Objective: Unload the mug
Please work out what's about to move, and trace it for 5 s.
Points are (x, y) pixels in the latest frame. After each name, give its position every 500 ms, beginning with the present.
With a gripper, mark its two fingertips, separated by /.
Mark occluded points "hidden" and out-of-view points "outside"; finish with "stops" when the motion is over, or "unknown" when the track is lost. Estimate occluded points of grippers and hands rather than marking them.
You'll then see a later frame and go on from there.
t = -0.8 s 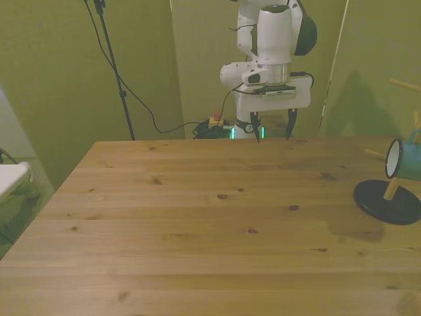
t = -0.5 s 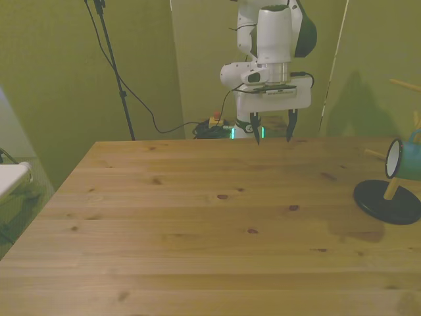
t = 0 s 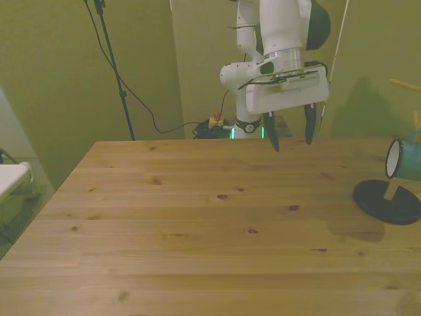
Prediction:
gripper: (281, 149)/(310, 142) (310, 166)/(335, 152) (346, 182)/(361, 162) (380, 191)/(384, 165) (399, 195)/(396, 168) (405, 198)/(398, 171) (415, 191)/(406, 168) (411, 181)/(407, 172) (407, 173)/(406, 173) (406, 173)/(406, 172) (407, 168)/(407, 168)

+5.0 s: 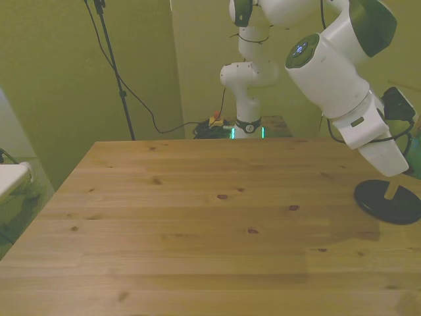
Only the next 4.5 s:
teal enamel mug: (410, 157) (410, 160) (409, 162) (411, 174) (383, 173) (345, 175) (314, 188) (283, 200) (283, 207) (284, 212)
gripper: (407, 168)/(407, 168) (407, 167)/(407, 167) (410, 172)/(410, 172) (419, 180)/(419, 180) (378, 191)/(378, 191) (289, 173)/(289, 173) (261, 173)/(261, 173) (263, 199)/(263, 199) (265, 213)/(265, 213) (265, 214)/(265, 214)

